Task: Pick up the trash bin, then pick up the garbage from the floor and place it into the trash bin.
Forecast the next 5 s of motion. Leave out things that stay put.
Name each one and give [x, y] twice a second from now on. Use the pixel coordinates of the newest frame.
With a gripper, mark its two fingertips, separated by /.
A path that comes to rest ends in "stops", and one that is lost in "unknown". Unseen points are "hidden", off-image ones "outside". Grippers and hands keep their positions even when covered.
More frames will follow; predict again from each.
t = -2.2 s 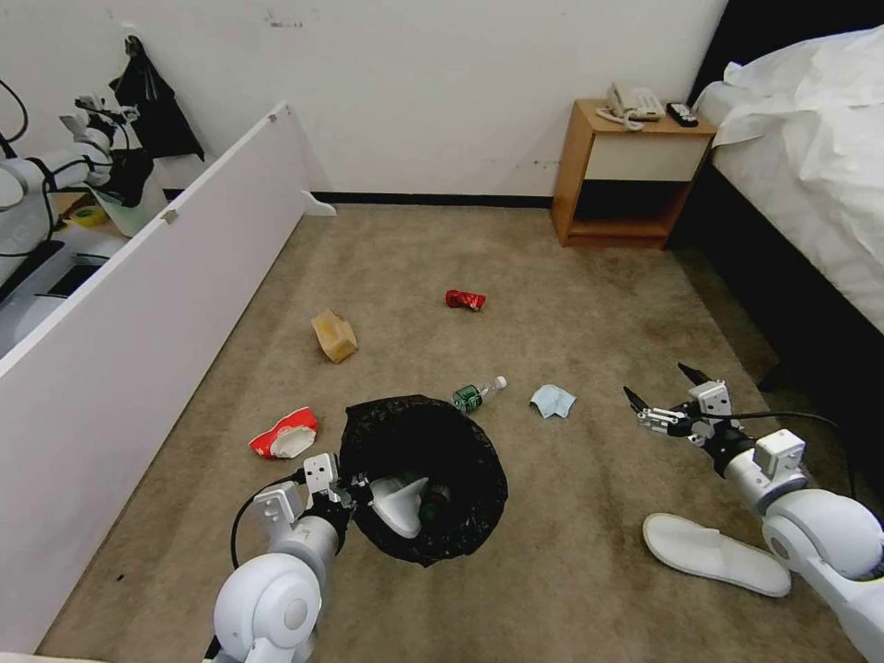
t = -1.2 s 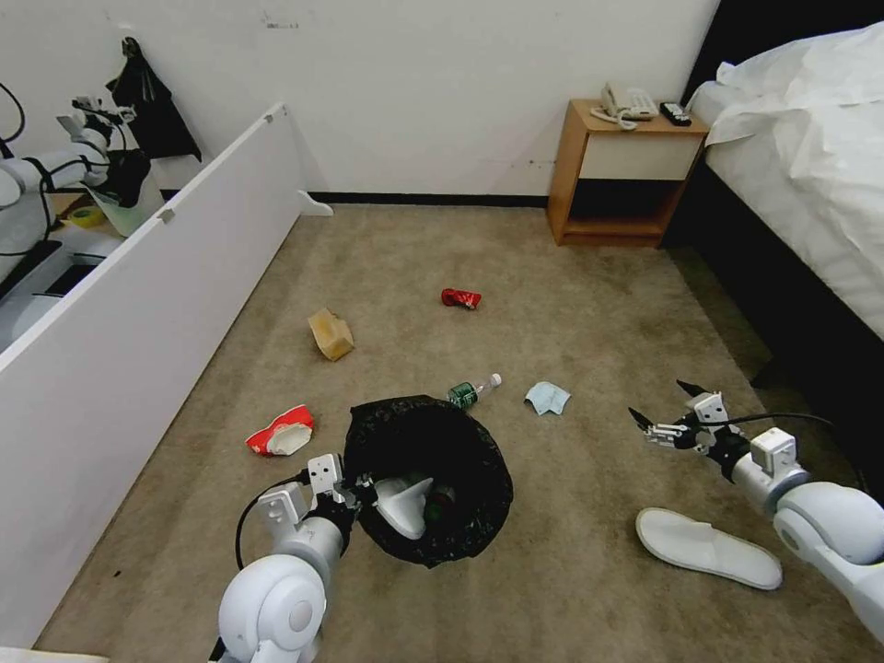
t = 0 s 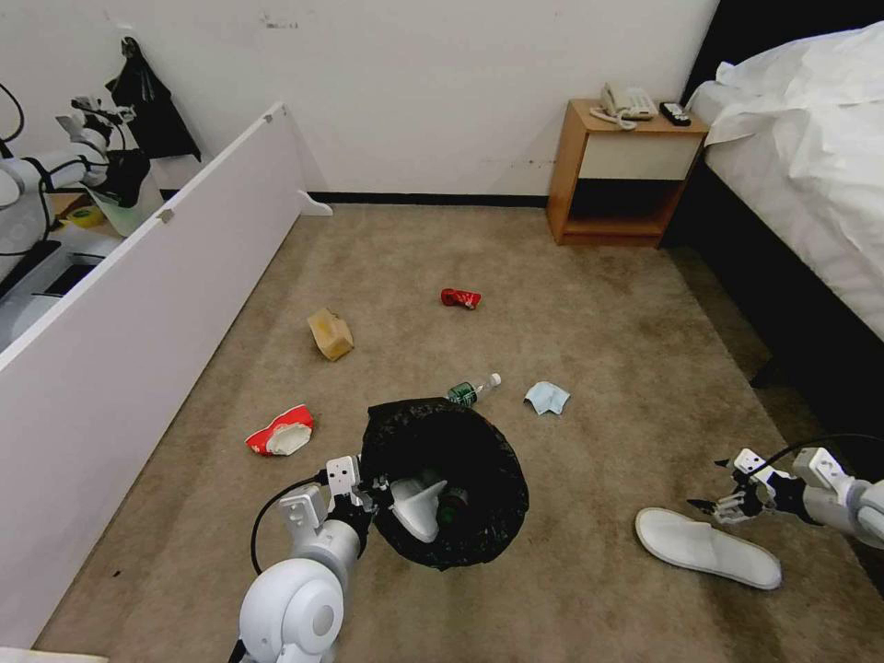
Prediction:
robot's right gripper: [720, 461]/[691, 499] [654, 470]/[637, 504] [656, 498]/[641, 526] [674, 507]/[659, 535] [688, 510]/[672, 539] [697, 518]/[682, 547] [689, 518]/[673, 547] [700, 524]/[684, 553] [711, 528]/[694, 557] [716, 524]/[698, 551] [728, 520]/[709, 548]

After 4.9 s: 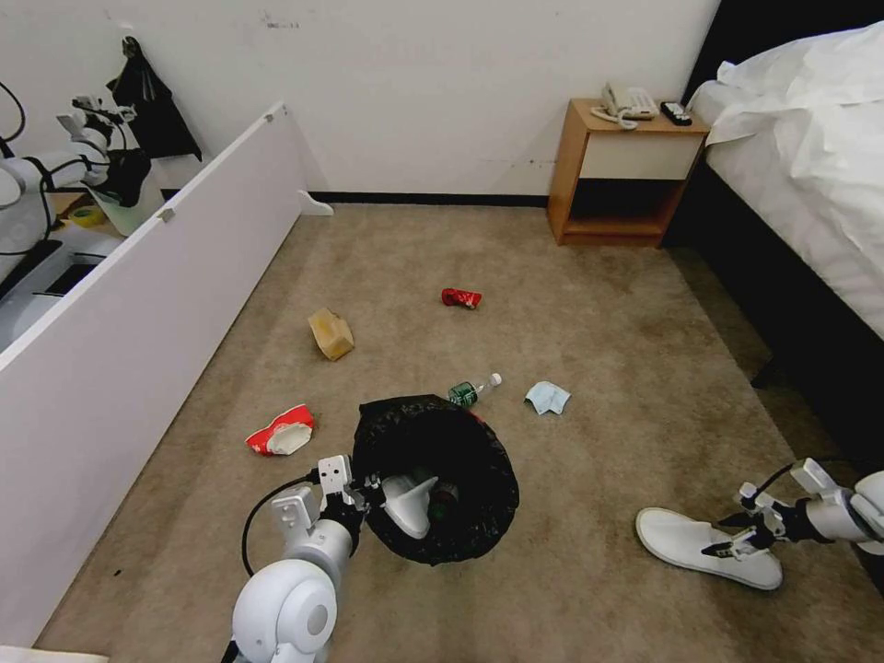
trash bin with black liner: [435, 479] [435, 478] [432, 476] [429, 474] [426, 473] [426, 472] [429, 473] [428, 478] [423, 486] [425, 497] [428, 507]
white slipper: [707, 548] [707, 548] [707, 548] [706, 548] [706, 550] [710, 554] [738, 543] [749, 479] [742, 387] [669, 308] [595, 229]
robot's left gripper: [379, 464]/[379, 464] [379, 463]/[379, 463] [376, 462]/[376, 462] [374, 460]/[374, 460] [372, 459]/[372, 459] [372, 457]/[373, 457] [375, 457]/[375, 457] [376, 463]/[376, 463] [369, 468]/[369, 468] [368, 481]/[368, 481] [375, 485]/[375, 485]
robot's right gripper: [725, 522]/[706, 549] [724, 516]/[706, 544] [695, 513]/[677, 540] [684, 523]/[667, 548] [679, 530]/[671, 540] [682, 531]/[682, 531] [696, 520]/[696, 520] [760, 476]/[759, 476] [724, 365]/[724, 365] [680, 267]/[680, 267] [616, 210]/[616, 210]

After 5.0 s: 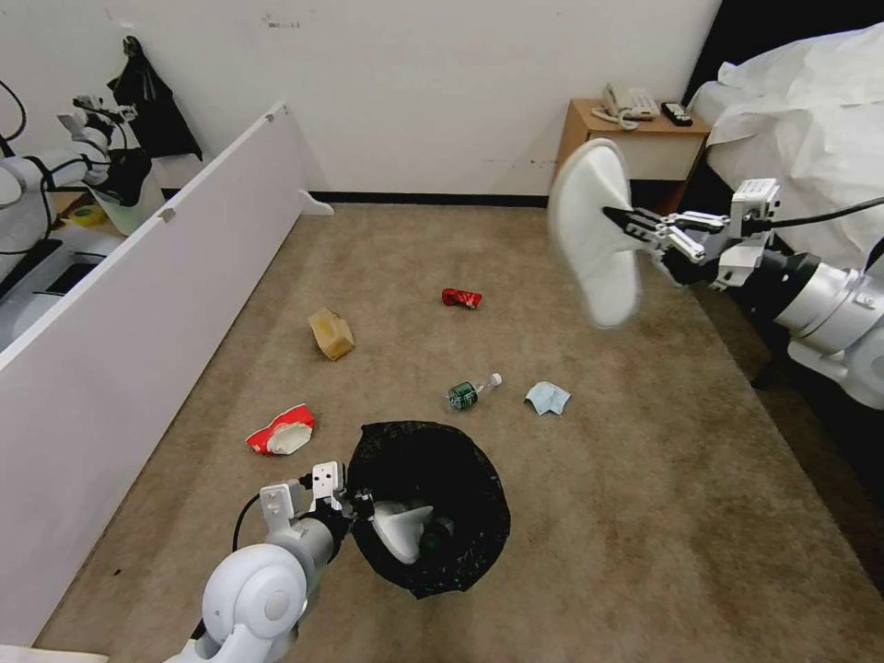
trash bin with black liner: [428, 507] [441, 508] [457, 507] [460, 508] [467, 510] [466, 506] stops
white slipper: [595, 229] [511, 240] [457, 312] [420, 373] [418, 418] [418, 447] [424, 464] [433, 472] [439, 486] [446, 490] [452, 482]
robot's left gripper: [375, 485]/[375, 485] [387, 488]/[387, 488] [404, 484]/[404, 484] [407, 483]/[407, 483] stops
robot's right gripper: [616, 210]/[616, 210] [540, 231]/[540, 231] [492, 306]/[492, 306] [449, 370]/[449, 370] [445, 415]/[445, 415] [444, 444]/[444, 445] [444, 461]/[444, 461] [453, 458]/[453, 458] [461, 446]/[462, 465] [461, 428]/[464, 495] [468, 417]/[473, 506]

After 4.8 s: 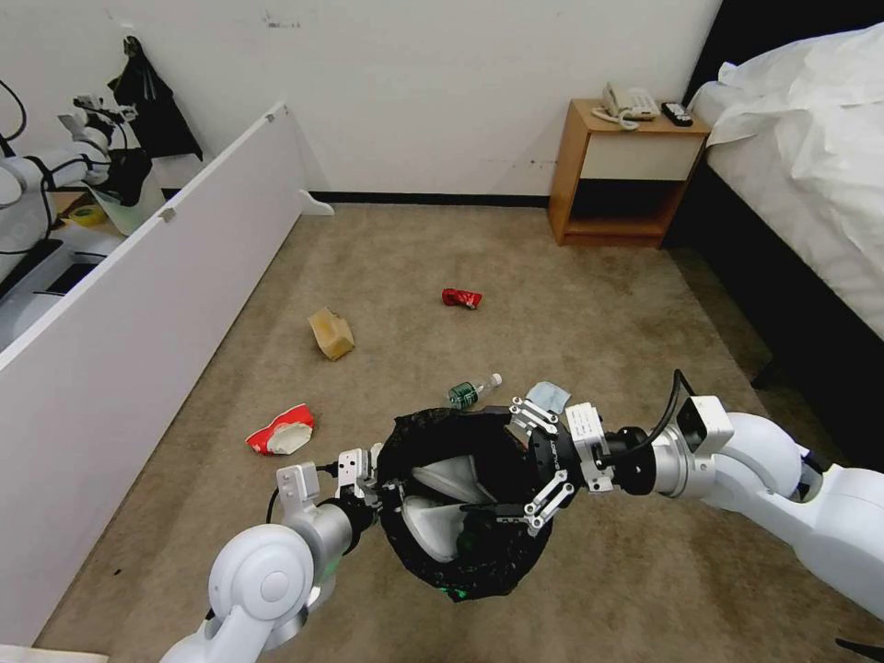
trash bin with black liner: [464, 503] [461, 504] [427, 491] [384, 483] [372, 481] stops
white slipper: [453, 482] [450, 481] [416, 473] [371, 470] [358, 470] stops
crumpled white tissue: [374, 459] [374, 459] hidden hidden hidden hidden [463, 453] [470, 454] [479, 454] [484, 489] [489, 523]
robot's left gripper: [410, 478]/[410, 478] [408, 480]/[408, 480] [375, 469]/[376, 469] [321, 467]/[321, 467] [317, 472]/[318, 472] [320, 473]/[320, 473] [318, 471]/[318, 471] stops
robot's right gripper: [465, 419]/[470, 508] [475, 402]/[479, 491] [500, 347]/[489, 424] [566, 298]/[524, 319] [586, 333]/[542, 351] [583, 351]/[539, 370] stops

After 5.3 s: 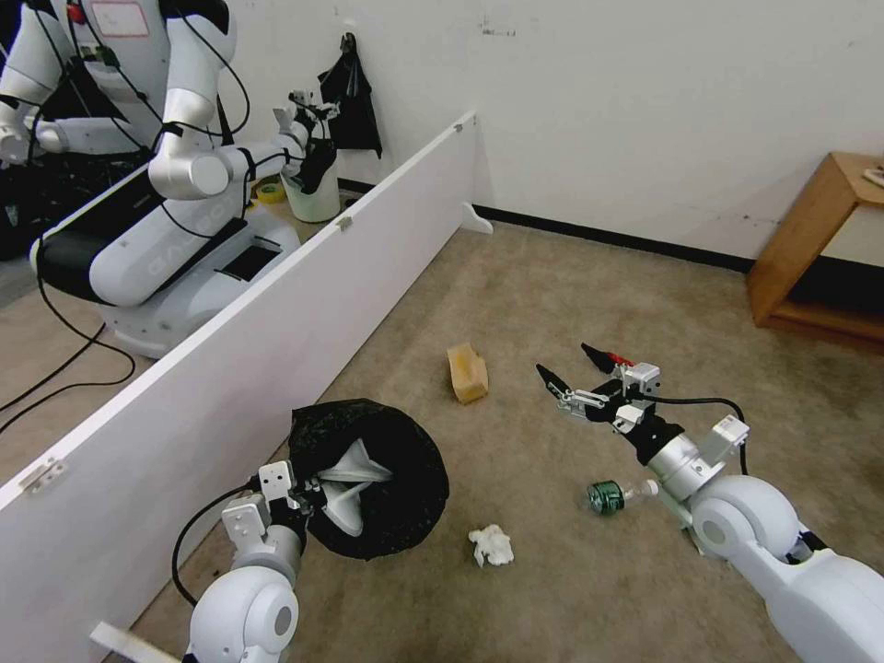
trash bin with black liner: [369, 478] [365, 488] [352, 496] [328, 500] [316, 494] [310, 474] [313, 464] stops
white slipper: [355, 465] [352, 477] [339, 485] [316, 490] [303, 484] [298, 464] [302, 454] stops
robot's left gripper: [312, 468]/[313, 468] [311, 470]/[312, 470] [296, 488]/[296, 488] [271, 496]/[272, 496] [252, 493]/[252, 493] [245, 462]/[246, 462] [252, 457]/[253, 457] stops
robot's right gripper: [586, 348]/[542, 368] [586, 352]/[542, 374] [583, 354]/[539, 376] [563, 350]/[521, 373] [557, 353]/[516, 375] [545, 386]/[508, 408] [519, 402]/[484, 424] [484, 423]/[451, 442] [469, 445]/[436, 463] [480, 467]/[447, 484] [503, 493]/[469, 510]

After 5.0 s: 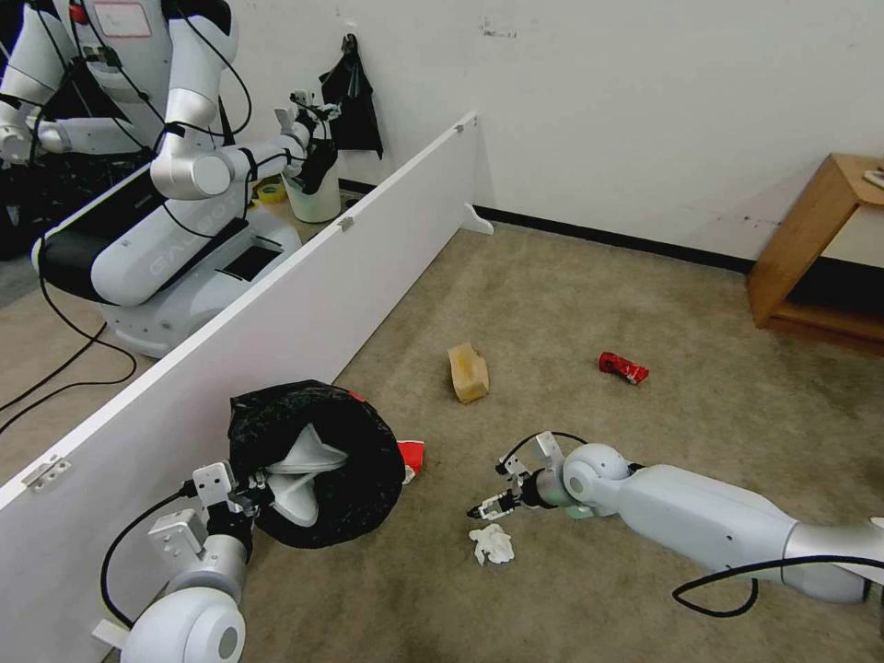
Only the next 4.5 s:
trash bin with black liner: [316, 463] [319, 464] [319, 466] [319, 467] [317, 467] [315, 467] [316, 466] [322, 464] [330, 465] [343, 467]
white slipper: [308, 454] [311, 456] [311, 457] [311, 459] [310, 459] [308, 459] [309, 457] [315, 456] [322, 457] [335, 460]
crumpled white tissue: [492, 544] [492, 544] [492, 544] [491, 545] [489, 546] [485, 552] [483, 566] [486, 572] [500, 550] [537, 496]
robot's left gripper: [258, 458]/[258, 458] [261, 460]/[261, 460] [261, 463]/[261, 463] [261, 463]/[261, 463] [260, 463]/[261, 463] [259, 462]/[259, 462] [257, 462]/[258, 462] [265, 459]/[265, 459] [270, 459]/[270, 459] [286, 459]/[286, 459]
robot's right gripper: [503, 493]/[469, 510] [506, 512]/[473, 529] [507, 524]/[473, 540] [504, 525]/[470, 541] [500, 526]/[469, 541] [488, 535]/[458, 551] [475, 553]/[453, 566] [478, 558]/[476, 559] [483, 543]/[483, 543] [522, 485]/[521, 485]

